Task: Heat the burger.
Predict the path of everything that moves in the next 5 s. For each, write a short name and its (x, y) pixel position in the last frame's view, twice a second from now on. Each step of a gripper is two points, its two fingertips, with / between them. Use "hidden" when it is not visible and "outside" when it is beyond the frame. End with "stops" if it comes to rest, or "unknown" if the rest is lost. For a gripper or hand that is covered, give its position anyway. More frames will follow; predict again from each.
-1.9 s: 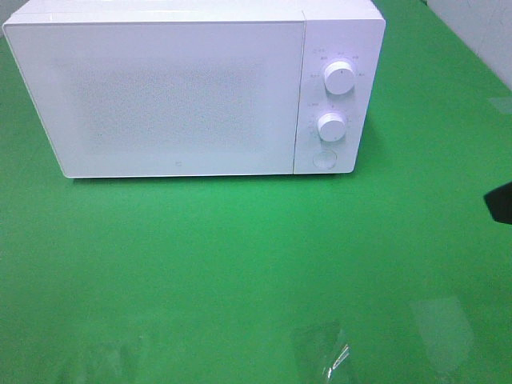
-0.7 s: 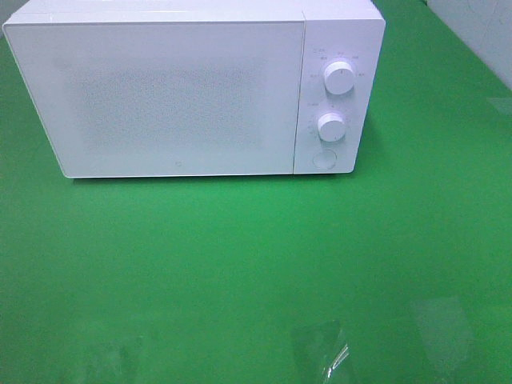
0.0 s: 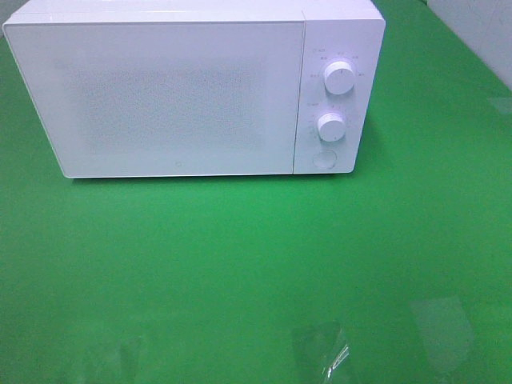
right gripper: outside outside outside outside (482, 106)/(484, 101) (386, 160)/(390, 154) (337, 184)/(341, 179) (364, 168)/(364, 162) (374, 168)/(374, 162) (340, 186)/(340, 181) (334, 170)/(334, 165)

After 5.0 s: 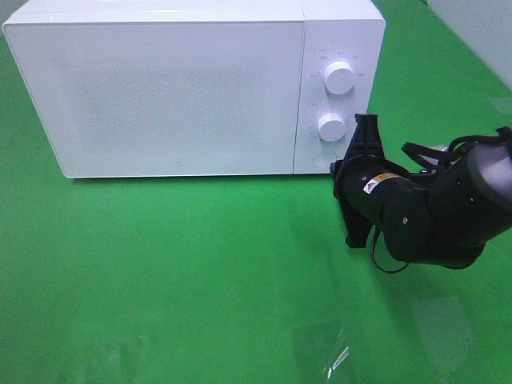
white microwave door: (162, 99) (162, 99) (162, 99) (162, 99) (149, 117) (114, 162) (79, 183) stops
right gripper: (334, 170)/(334, 165) (328, 164)/(328, 159) (325, 161)/(325, 156) (322, 160)/(322, 156) (318, 160)/(318, 155) (318, 160)/(318, 155) (318, 161)/(318, 156) (314, 154)/(314, 148) (318, 164)/(318, 159) (313, 171)/(315, 166) (303, 181)/(306, 176)

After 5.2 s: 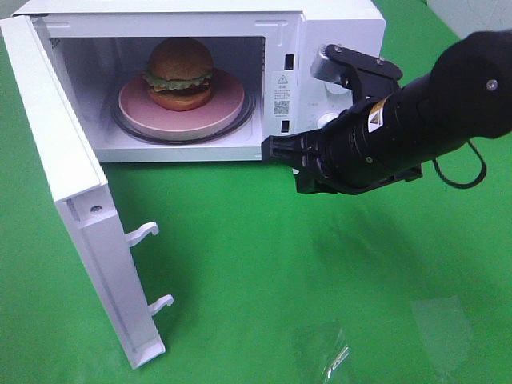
burger with lettuce: (179, 74) (179, 74) (179, 74) (179, 74) (179, 74) (179, 74) (179, 74) (179, 74) (179, 74) (181, 75) (192, 76)
right gripper: (298, 186)/(301, 181) (313, 182)/(319, 181) (328, 178)/(338, 181) (308, 160)/(322, 194) (277, 135)/(298, 171) (236, 129)/(251, 168) (222, 126)/(234, 166) (208, 123)/(217, 164) (197, 120)/(204, 162) (199, 121)/(204, 157) (202, 126)/(205, 142)

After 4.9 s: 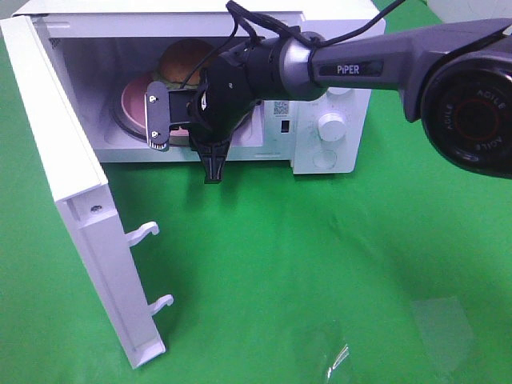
burger with lettuce: (187, 75) (200, 79) (197, 84) (192, 91) (190, 98) (222, 103) (275, 109) (361, 115) (447, 120) hidden hidden
pink plate: (186, 102) (196, 107) (198, 117) (198, 128) (198, 134) (229, 144) (279, 152) (360, 158) (440, 164) hidden hidden
right gripper: (200, 125)/(203, 144) (206, 132)/(208, 141) (211, 141)/(214, 149) (224, 150)/(227, 158) (234, 158)/(238, 166) (272, 170)/(276, 179) (328, 180)/(331, 190) (412, 185)/(413, 196) (495, 191)/(496, 202) (510, 207)/(510, 218) (510, 226)/(510, 236)

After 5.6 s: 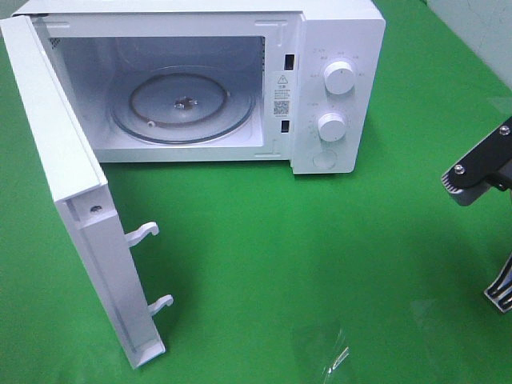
right gripper: (510, 248)/(510, 258) (510, 255)/(510, 264) (510, 263)/(509, 272) (498, 276)/(494, 286) (502, 240)/(462, 274) (464, 206)/(421, 238) outside outside outside outside outside

